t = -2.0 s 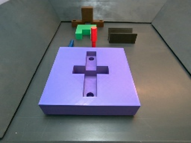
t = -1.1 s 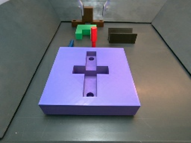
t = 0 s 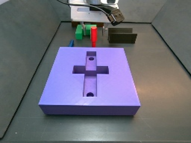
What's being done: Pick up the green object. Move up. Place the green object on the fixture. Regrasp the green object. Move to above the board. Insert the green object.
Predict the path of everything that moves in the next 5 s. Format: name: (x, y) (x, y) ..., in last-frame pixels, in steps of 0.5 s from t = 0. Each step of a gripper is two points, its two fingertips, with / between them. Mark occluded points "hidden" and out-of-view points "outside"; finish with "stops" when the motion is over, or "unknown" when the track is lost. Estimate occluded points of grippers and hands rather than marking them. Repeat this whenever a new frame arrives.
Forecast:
green U-shaped block: (86, 31) (86, 31) (86, 31) (86, 31) (86, 31) (85, 24) (92, 19) (101, 13) (110, 8) (116, 11) (119, 15)
gripper: (102, 35)/(86, 34) (98, 37)/(88, 37) (97, 37)/(90, 37) (97, 37)/(89, 37) (97, 37)/(89, 37) (97, 27)/(89, 27) (103, 24)/(95, 24) (114, 15)/(105, 15) (123, 7)/(114, 7) (131, 7)/(121, 8) (132, 13)/(122, 14)

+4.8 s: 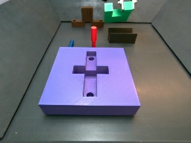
green U-shaped block: (118, 13) (120, 18) (122, 23) (122, 29) (124, 31) stops
gripper: (132, 9)/(122, 10) (132, 18)/(123, 19) (137, 20)/(128, 21) (136, 27)/(127, 27) (137, 30)/(128, 30) (145, 27)/(125, 27) (148, 21)/(128, 23) (146, 21)/(126, 21) (144, 20)/(124, 20) (142, 18)/(123, 18) (143, 21)/(124, 23)

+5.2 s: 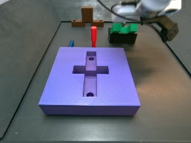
gripper: (141, 24)/(123, 25) (141, 28)/(122, 29) (135, 30)/(127, 29) (136, 28)/(128, 28) (137, 28)/(129, 27) (137, 26)/(129, 26) outside outside outside outside outside

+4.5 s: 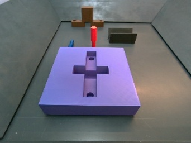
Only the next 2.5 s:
green U-shaped block: hidden hidden hidden (91, 35) (90, 53) (89, 59)
gripper: outside outside outside (117, 28)/(100, 27) (111, 46)/(96, 46) (110, 53)/(95, 53)

